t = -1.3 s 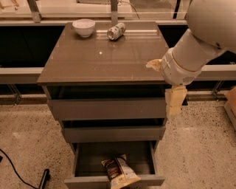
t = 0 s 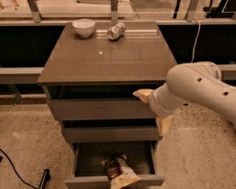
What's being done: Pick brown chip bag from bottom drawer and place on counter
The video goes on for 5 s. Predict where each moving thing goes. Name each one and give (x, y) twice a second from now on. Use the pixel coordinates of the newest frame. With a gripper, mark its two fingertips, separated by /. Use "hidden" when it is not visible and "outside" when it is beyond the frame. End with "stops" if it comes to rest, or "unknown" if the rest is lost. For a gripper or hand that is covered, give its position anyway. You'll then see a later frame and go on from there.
robot gripper with yellow fingers: (133, 93)/(162, 135) (129, 93)/(159, 132) (119, 110)/(156, 137) (114, 130)/(156, 144) (114, 137)/(157, 147) (112, 142)/(154, 150) (112, 151)/(152, 158) (112, 153)/(151, 159) (110, 159)/(147, 164) (108, 165)/(143, 169) (108, 167)/(141, 171)

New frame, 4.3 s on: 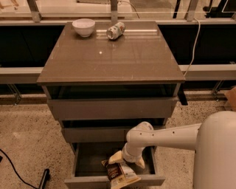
brown chip bag: (120, 172) (120, 172) (120, 172) (120, 172) (120, 172) (120, 172) (121, 172) (119, 169) (122, 164) (126, 158) (133, 152)
robot gripper with yellow fingers: (109, 163)/(144, 168) (107, 167)/(141, 171) (109, 167)/(142, 172) (110, 168)/(141, 173) (112, 169)/(139, 174) (114, 171)/(136, 175) (116, 172)/(133, 176) (116, 171)/(125, 173) (119, 164)/(125, 167) (123, 157)/(129, 160) (130, 149)/(135, 153)

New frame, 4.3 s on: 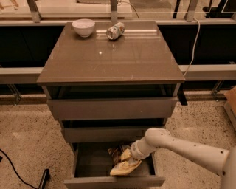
brown chip bag: (124, 161) (131, 154) (137, 147) (144, 140) (151, 131) (160, 119) (169, 107) (178, 96) (185, 83) (187, 70) (181, 58)
robot gripper with yellow fingers: (121, 159)/(127, 163) (127, 152)/(133, 156) (134, 144)/(140, 149) (141, 136)/(146, 141) (149, 126)/(154, 131) (155, 112)/(160, 118) (162, 99)/(167, 105) (172, 88)/(176, 94) (181, 77)/(185, 83) (184, 65)/(187, 72) (179, 54)/(182, 61)

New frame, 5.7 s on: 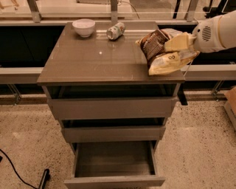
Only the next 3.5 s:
brown chip bag: (167, 51) (162, 49) (156, 49) (149, 48) (144, 46) (143, 47) (143, 49) (142, 54)
robot gripper with yellow fingers: (165, 47)/(168, 54) (159, 46)/(162, 52) (153, 44)/(155, 51) (146, 43)/(148, 50) (141, 41)/(143, 48) (140, 42)/(142, 48) (139, 42)/(142, 51) (130, 40)/(140, 56)

